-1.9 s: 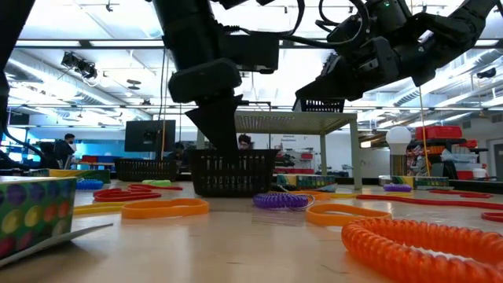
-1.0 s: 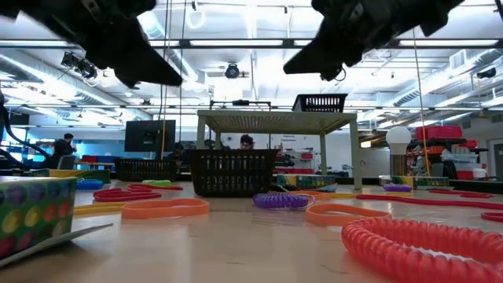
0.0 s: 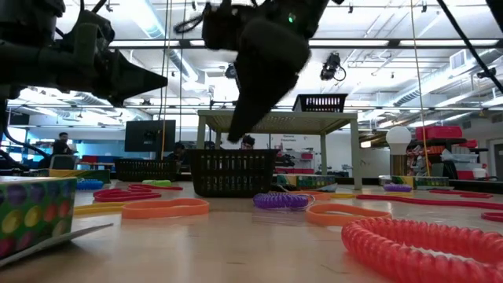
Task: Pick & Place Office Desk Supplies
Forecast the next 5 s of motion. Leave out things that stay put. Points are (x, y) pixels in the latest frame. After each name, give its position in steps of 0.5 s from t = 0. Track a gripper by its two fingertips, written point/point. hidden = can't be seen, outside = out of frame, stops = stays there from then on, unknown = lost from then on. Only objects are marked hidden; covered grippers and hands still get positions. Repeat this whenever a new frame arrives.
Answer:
black slotted plastic basket: (233, 172) (232, 154) (230, 88) (232, 40) (246, 70) (259, 101) (261, 101) (266, 102) (271, 104) stops
robot's right gripper: (234, 142)/(235, 141) (233, 151)/(233, 151) (237, 25)/(237, 26) (240, 33)/(241, 33) (257, 87)/(257, 87) (258, 94)/(258, 94) (260, 94)/(260, 94) (264, 97)/(264, 97) (272, 99)/(272, 99) (272, 98)/(272, 96) (265, 84)/(267, 84)

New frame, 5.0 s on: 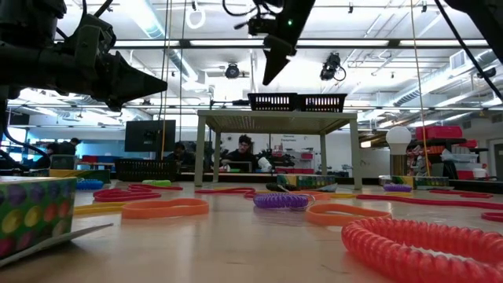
robot's left gripper: (167, 86)/(167, 86) (167, 86)/(167, 86) (167, 86)/(167, 86) (167, 86)/(167, 86) (167, 86)/(167, 86) (169, 81)/(169, 81) (184, 72)/(184, 72) (188, 92)/(188, 92) (187, 98)/(187, 98) (185, 104)/(186, 104) (185, 114)/(185, 114)
robot's right gripper: (265, 84)/(267, 84) (276, 96)/(277, 96) (286, 100)/(286, 100) (290, 89)/(290, 89) (299, 80)/(299, 80) (312, 72)/(312, 72) (312, 85)/(312, 85) (311, 80)/(311, 81) stops

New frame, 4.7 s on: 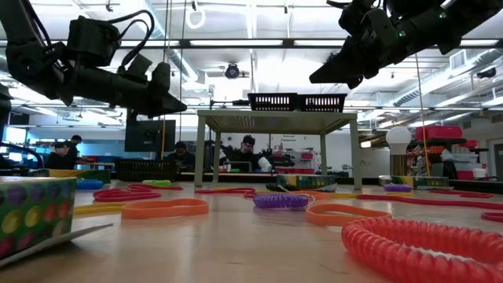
robot's left gripper: (186, 109)/(186, 108) (184, 114)/(184, 114) (177, 129)/(177, 129) (170, 146)/(170, 146) (158, 149)/(163, 153) (151, 156)/(156, 162) (150, 162)/(151, 164) (154, 160)/(154, 160) (149, 155)/(152, 159) (145, 160)/(146, 164) (143, 167)/(143, 167)

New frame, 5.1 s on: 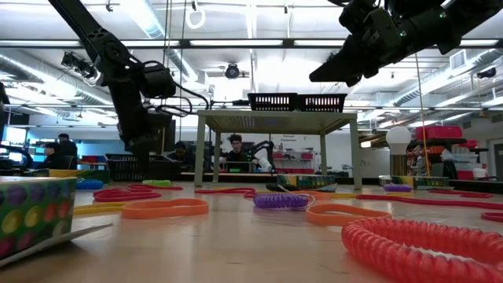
black slotted plastic basket: (141, 168) (143, 170) (144, 171) (144, 171) (146, 167) (155, 149) (166, 129) (179, 105) (190, 86) (212, 52) (226, 38)
robot's left gripper: (146, 164)/(146, 165) (157, 156)/(160, 156) (156, 147)/(163, 148) (147, 150)/(155, 151) (142, 159)/(148, 160) (147, 154)/(148, 154) (173, 110)/(174, 109) (184, 91)/(185, 91) (196, 68)/(197, 67) (203, 39)/(203, 39) (199, 30)/(198, 30)
robot's right gripper: (310, 77)/(310, 77) (310, 77)/(310, 77) (310, 77)/(310, 77) (310, 76)/(310, 77) (310, 76)/(310, 76) (311, 75)/(311, 75) (311, 75)/(311, 75) (312, 74)/(311, 74) (314, 71)/(313, 71) (313, 70)/(313, 70) (307, 60)/(307, 60)

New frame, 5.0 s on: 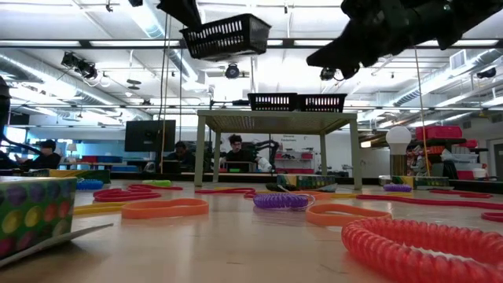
black slotted plastic basket: (226, 38) (226, 92) (226, 146) (213, 171) (208, 172) (208, 172) (205, 171) (206, 74) (210, 60) (216, 73) (221, 86)
robot's left gripper: (199, 30)/(198, 30) (180, 63)/(178, 64) (175, 119)/(172, 121) (192, 100)/(180, 109) (212, 69)/(213, 64) (202, 127)/(203, 127) (191, 158)/(190, 160) (217, 36)/(218, 35) (215, 53)/(217, 52) (224, 64)/(225, 64) (231, 69)/(232, 68)
robot's right gripper: (307, 60)/(307, 60) (295, 36)/(296, 48) (281, 57)/(282, 70) (283, 58)/(284, 69) (297, 84)/(297, 84) (306, 79)/(306, 79) (306, 79)/(306, 79) (307, 79)/(306, 79) (307, 75)/(307, 75) (306, 70)/(306, 71) (306, 65)/(305, 66)

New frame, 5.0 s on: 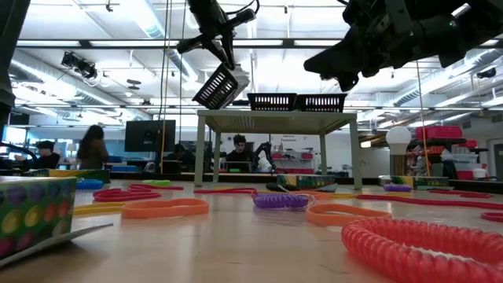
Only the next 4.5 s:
black slotted plastic basket: (221, 86) (219, 93) (218, 99) (217, 101) (217, 101) (211, 103) (211, 104) (217, 102) (221, 102) (222, 101)
robot's left gripper: (231, 69)/(232, 68) (231, 79)/(232, 78) (235, 81)/(240, 79) (225, 84)/(228, 83) (234, 100)/(235, 100) (244, 98)/(245, 98) (231, 89)/(231, 89) (233, 104)/(234, 104) (245, 99)/(246, 99) (246, 79)/(246, 79)
robot's right gripper: (306, 65)/(305, 66) (306, 58)/(306, 59) (306, 58)/(306, 58) (306, 57)/(306, 58) (305, 55)/(305, 56) (305, 54)/(305, 54) (305, 53)/(305, 54) (304, 51)/(304, 52) (304, 51)/(304, 52) (297, 68)/(297, 69)

